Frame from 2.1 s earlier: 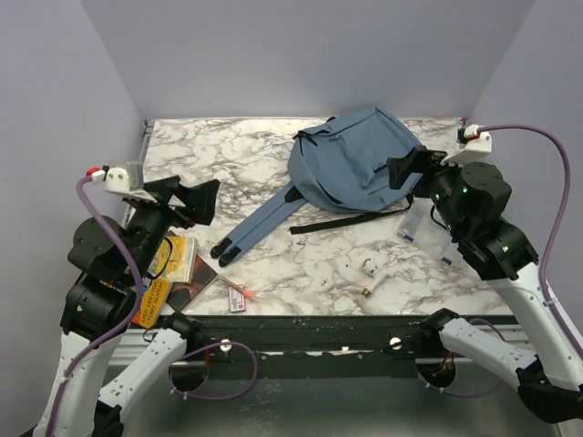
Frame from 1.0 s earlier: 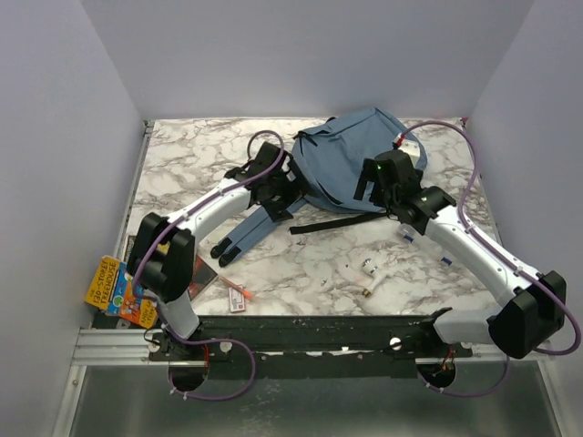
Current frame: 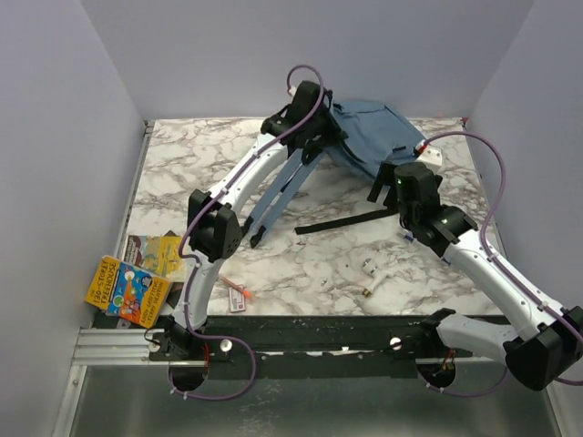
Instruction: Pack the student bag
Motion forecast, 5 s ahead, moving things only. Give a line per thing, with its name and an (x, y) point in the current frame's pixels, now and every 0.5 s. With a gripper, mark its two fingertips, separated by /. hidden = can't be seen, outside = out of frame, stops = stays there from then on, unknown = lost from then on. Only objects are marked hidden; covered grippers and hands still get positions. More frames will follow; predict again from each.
blue backpack: (353, 155) (345, 155) (337, 155) (316, 175) (311, 182) stops
robot's left gripper: (344, 136)/(345, 135) (354, 108)/(355, 108) (344, 121)/(344, 121) (273, 154)/(275, 152) (239, 178)/(259, 165) (256, 216)/(272, 194) (274, 219)/(284, 201) (278, 213)/(281, 208) stops
robot's right gripper: (376, 184)/(409, 193) (366, 183)/(398, 192) (346, 197)/(375, 200) (322, 199)/(348, 200) (316, 189)/(338, 192) (317, 186)/(333, 192) (326, 180)/(337, 187) (320, 186)/(325, 190) (323, 180)/(323, 180) (316, 159)/(316, 159) (319, 147)/(319, 147)

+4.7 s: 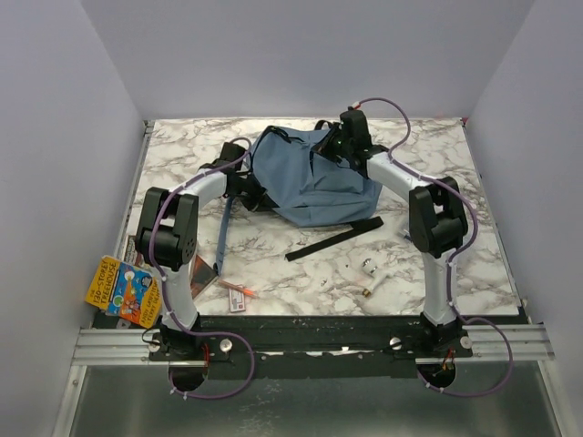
orange pen: (237, 289) (237, 289) (237, 289) (237, 289) (237, 289) (237, 289) (237, 290) (236, 295) (236, 300) stops
robot's left gripper: (278, 209)/(278, 208) (279, 209)/(279, 209) (268, 208)/(276, 202) (253, 214)/(278, 202) (296, 182)/(319, 176) (303, 178)/(315, 175) (304, 185)/(304, 185) (310, 186)/(310, 186) (310, 184)/(310, 184) (311, 185)/(311, 185) (306, 185)/(307, 185)
robot's right gripper: (315, 149)/(315, 149) (318, 144)/(318, 144) (314, 145)/(322, 147) (319, 178)/(331, 180) (324, 179)/(329, 181) (328, 182)/(331, 183) (330, 189)/(334, 191) (318, 179)/(334, 182) (315, 188)/(335, 187) (329, 188)/(331, 188) (333, 173)/(339, 174)

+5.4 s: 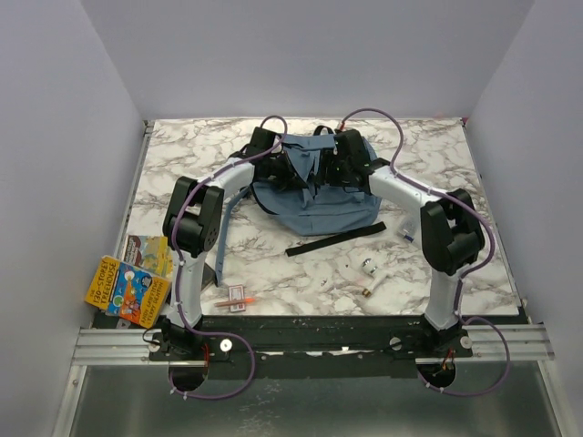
robot's right gripper: (316, 180)/(332, 181) (315, 181)/(329, 179) (310, 177)/(320, 176) (313, 175)/(314, 175) (320, 165)/(320, 165) (321, 145)/(321, 145) (327, 149)/(342, 151) (312, 173)/(331, 166) (324, 170)/(325, 169) (333, 153)/(333, 153) (328, 156)/(328, 156)

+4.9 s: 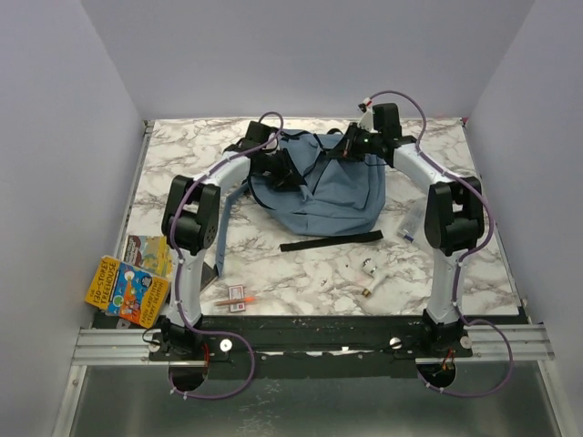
orange pen: (236, 301) (236, 301) (236, 301) (236, 301) (236, 301) (237, 301) (238, 295) (239, 270) (267, 223) (294, 181) (300, 168)
robot's left gripper: (300, 188)/(306, 183) (265, 215)/(289, 204) (219, 286)/(238, 258) (214, 311)/(223, 279) (220, 310)/(226, 282) (223, 308)/(226, 290) (225, 302)/(225, 298) (225, 271)/(225, 269) (262, 206)/(263, 204) (285, 156)/(287, 155) (293, 160)/(295, 159)
robot's right gripper: (329, 156)/(329, 156) (328, 157)/(328, 157) (324, 159)/(324, 159) (322, 161)/(322, 161) (322, 161)/(322, 161) (322, 162)/(322, 162) (322, 161)/(322, 161) (321, 162)/(321, 162) stops

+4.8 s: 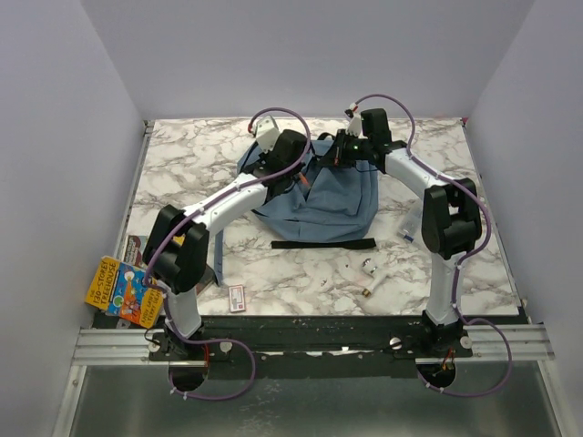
orange pen: (298, 172) (304, 163) (312, 163) (314, 165) hidden hidden (317, 162) hidden (322, 165) stops
robot's left gripper: (289, 161)/(291, 159) (302, 158)/(304, 157) (315, 169)/(324, 164) (306, 172)/(327, 163) (304, 173)/(312, 169) (312, 172)/(322, 167) (304, 162)/(312, 159) (317, 158)/(319, 157) (302, 159)/(314, 153) (255, 201)/(279, 193) (229, 282)/(258, 270)

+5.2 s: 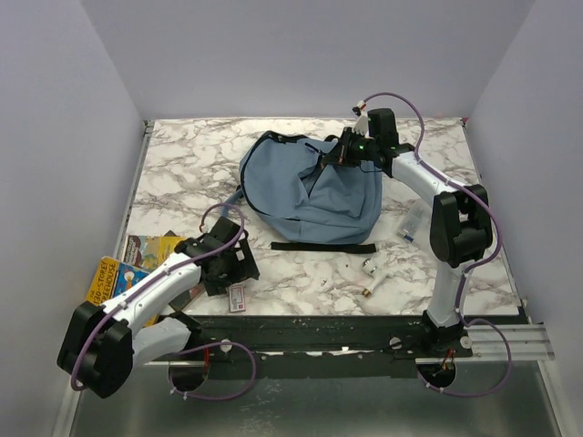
small red and white box: (237, 299) (237, 299) (239, 298) (255, 295) (255, 295) (260, 288) (272, 248) (285, 188) (297, 166) (305, 175) (308, 185)
robot's left gripper: (227, 290)/(256, 277) (226, 296)/(253, 284) (232, 297)/(257, 286) (246, 291)/(267, 284) (247, 298)/(268, 294) (252, 296)/(264, 294) (269, 252)/(281, 250) (281, 176)/(293, 174) (288, 163)/(299, 160) (301, 174)/(311, 170) (299, 188)/(317, 182)

